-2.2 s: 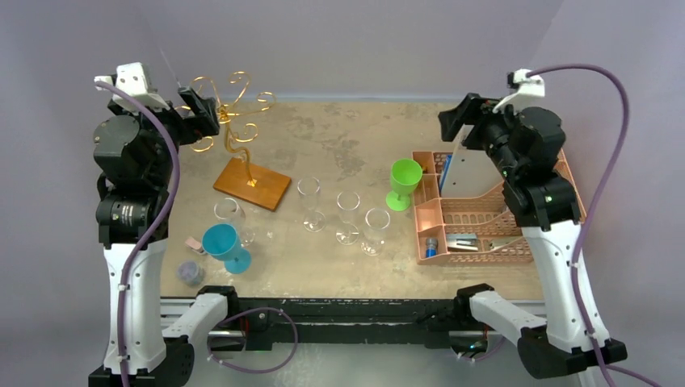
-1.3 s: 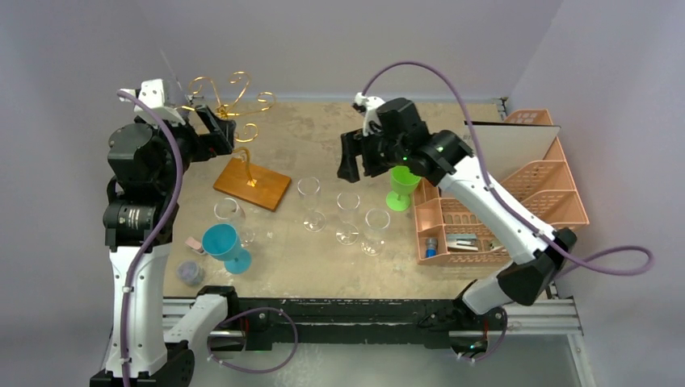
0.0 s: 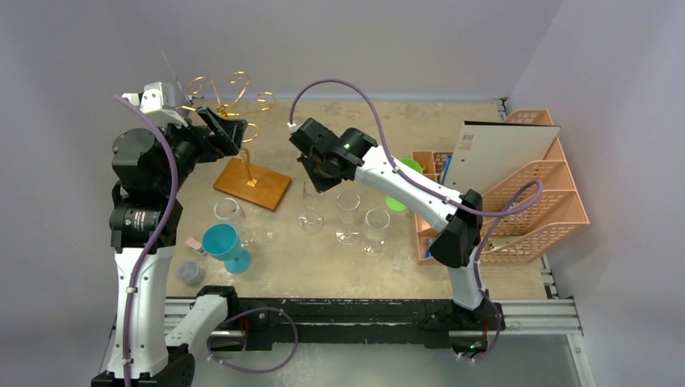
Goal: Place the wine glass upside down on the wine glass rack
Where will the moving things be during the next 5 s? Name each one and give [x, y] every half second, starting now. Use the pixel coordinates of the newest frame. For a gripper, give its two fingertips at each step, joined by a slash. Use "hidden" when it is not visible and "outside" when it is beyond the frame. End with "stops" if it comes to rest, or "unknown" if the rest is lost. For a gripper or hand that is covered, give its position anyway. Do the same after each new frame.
clear champagne flute: [311, 205] [324, 173] [354, 133] [359, 102] [353, 103] [348, 104] [339, 104] [317, 113] [277, 145] [249, 169] [269, 164]
robot's left gripper: [212, 125]/[244, 121] [229, 108]/[256, 96] [287, 103]/[300, 83] [322, 112]/[332, 89] [336, 100]/[341, 82] [340, 92]/[341, 87] [335, 86]/[336, 84] [315, 85]/[316, 84] [281, 126]/[283, 127] [239, 156]/[242, 156] [279, 160]/[282, 161]
robot's right gripper: [322, 186]/[323, 185] [339, 161]/[340, 160] [371, 129]/[373, 129] [382, 106]/[383, 106] [374, 109]/[375, 108] [372, 110]/[373, 110] [360, 130]/[383, 127] [383, 158]/[412, 151] [373, 148]/[404, 140] stops

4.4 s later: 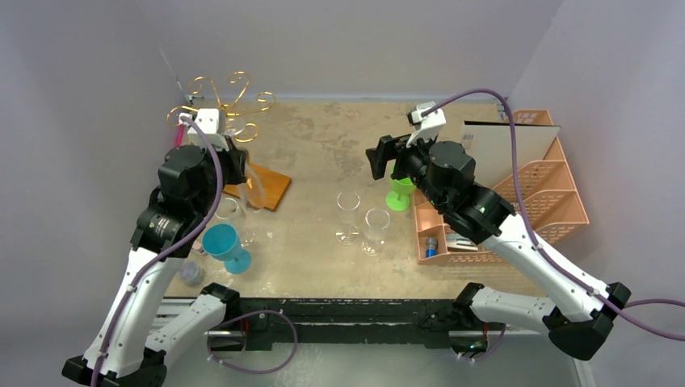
clear champagne flute: [245, 170] [265, 165] [283, 160] [282, 159] [253, 168] [241, 172] [232, 169] [223, 167] [224, 169] stops
robot's left gripper: [243, 151]/[246, 151] [274, 161]/[276, 162] [286, 147]/[288, 148] [294, 145]/[296, 146] [254, 155]/[256, 156] [238, 156]/[240, 156] [231, 144]/[233, 144] [210, 140]/[213, 140] [216, 147]/[218, 147] [228, 158]/[230, 158] [221, 152]/[223, 152]
robot's right gripper: [368, 149]/[399, 140] [370, 148]/[401, 138] [371, 151]/[402, 140] [328, 172]/[350, 154] [320, 181]/[338, 161] [323, 183]/[342, 163] stops

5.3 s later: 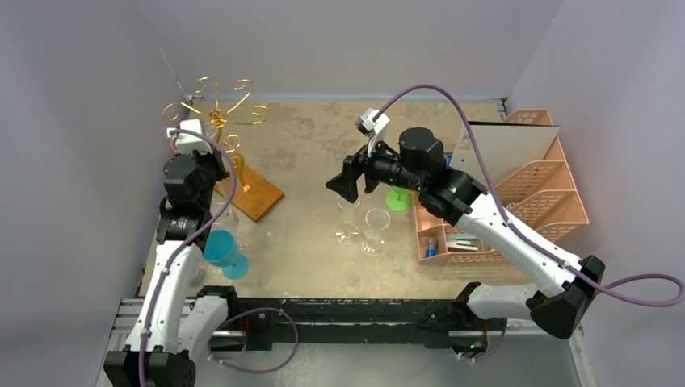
clear champagne flute: [221, 170] [212, 171] [212, 173] [215, 172] [221, 173] [231, 170] [248, 161] [250, 156] [238, 151] stops
gold glass rack with wooden base: [230, 151] [228, 153] [228, 153] [228, 153] [229, 153] [240, 148] [272, 138] [274, 138] [269, 140] stops
robot's left gripper: [215, 150]/[217, 150] [203, 151]/[205, 150] [206, 155]/[209, 155] [210, 156]/[213, 155] [214, 158]/[216, 157] [226, 155]/[229, 156] [246, 148]/[249, 148] [251, 138]/[253, 139] [244, 134]/[246, 135] [241, 133]/[243, 134] [237, 131]/[239, 132]
robot's right gripper: [327, 182]/[346, 161] [325, 183]/[345, 163] [297, 157]/[318, 145] [262, 106]/[279, 116] [252, 114]/[253, 115] [270, 112]/[270, 112] [306, 107]/[306, 107] [308, 103]/[318, 109] [310, 99]/[324, 107] [305, 100]/[320, 108] [301, 97]/[316, 106]

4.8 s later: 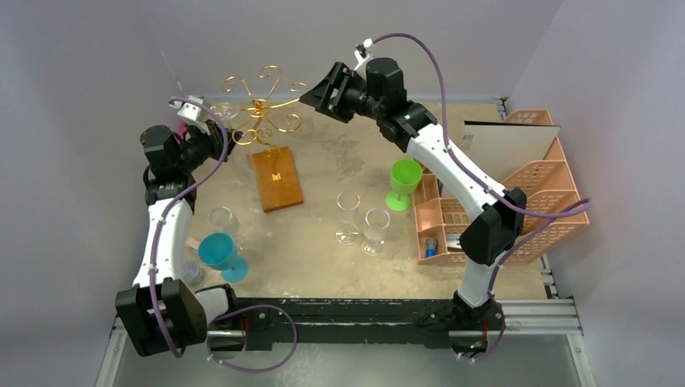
clear champagne flute: [237, 148] [233, 145] [230, 143] [227, 143] [222, 143] [219, 143] stops
robot's left gripper: [238, 131]/[240, 132] [232, 127]/[234, 128] [228, 123]/[230, 124] [225, 124]/[227, 125] [216, 123]/[218, 123] [220, 130]/[222, 131] [217, 135]/[230, 139] [200, 156]/[219, 154] [190, 182]/[206, 172] [217, 191]/[236, 176] [226, 196]/[244, 183]
robot's right gripper: [302, 98]/[316, 107] [300, 98]/[315, 107] [298, 99]/[314, 111] [288, 97]/[295, 104] [289, 99]/[292, 102] [290, 97]/[297, 105] [294, 89]/[308, 103] [324, 89]/[339, 101] [353, 129]/[371, 132] [351, 177]/[372, 174] [359, 195]/[373, 192]

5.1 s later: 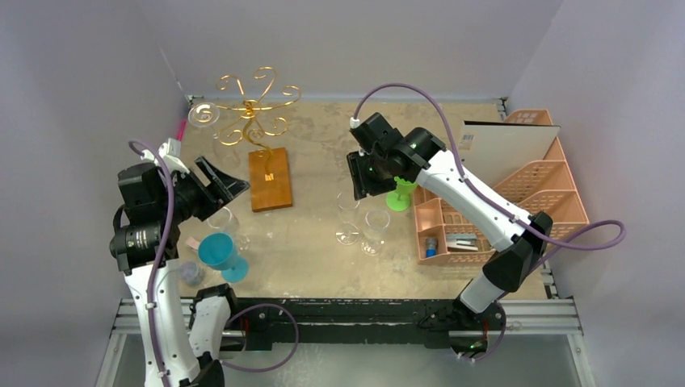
clear champagne flute: [348, 217] [348, 217] [348, 217] [347, 214] [340, 196] [334, 178] [333, 142] [340, 119] [345, 113] [351, 108] [364, 101]
robot's left gripper: [231, 195]/[247, 183] [255, 191]/[269, 181] [318, 193]/[340, 191] [337, 195]/[345, 195] [341, 197]/[342, 197] [328, 180]/[329, 181] [313, 134]/[315, 134] [325, 111]/[326, 112] [318, 108]/[319, 109] [321, 115]/[323, 116] [299, 131]/[322, 143]
robot's right gripper: [357, 196]/[371, 192] [354, 199]/[369, 196] [375, 190]/[392, 189] [387, 193]/[403, 194] [387, 192]/[404, 193] [376, 176]/[398, 180] [358, 123]/[375, 142] [359, 96]/[362, 120] [359, 95]/[359, 107] [360, 91]/[359, 94] [370, 84]/[370, 87]

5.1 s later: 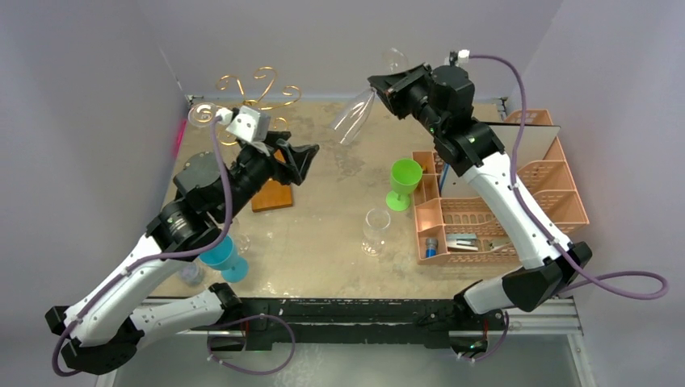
clear champagne flute: [366, 99] [359, 99] [344, 104] [326, 104] [307, 104] [299, 104] [297, 105] [296, 108] [296, 110] stops
robot's left gripper: [293, 132]/[317, 144] [236, 122]/[275, 131] [251, 111]/[291, 121] [250, 93]/[291, 93] [247, 87]/[283, 81] [249, 89]/[284, 83] stops
robot's right gripper: [371, 80]/[372, 82] [353, 83]/[355, 83] [325, 95]/[327, 94] [306, 99]/[307, 97] [296, 89]/[298, 88] [288, 91]/[290, 89] [285, 92]/[287, 91] [282, 102]/[283, 101] [280, 102]/[281, 100] [275, 113]/[275, 111] [278, 113]/[279, 111]

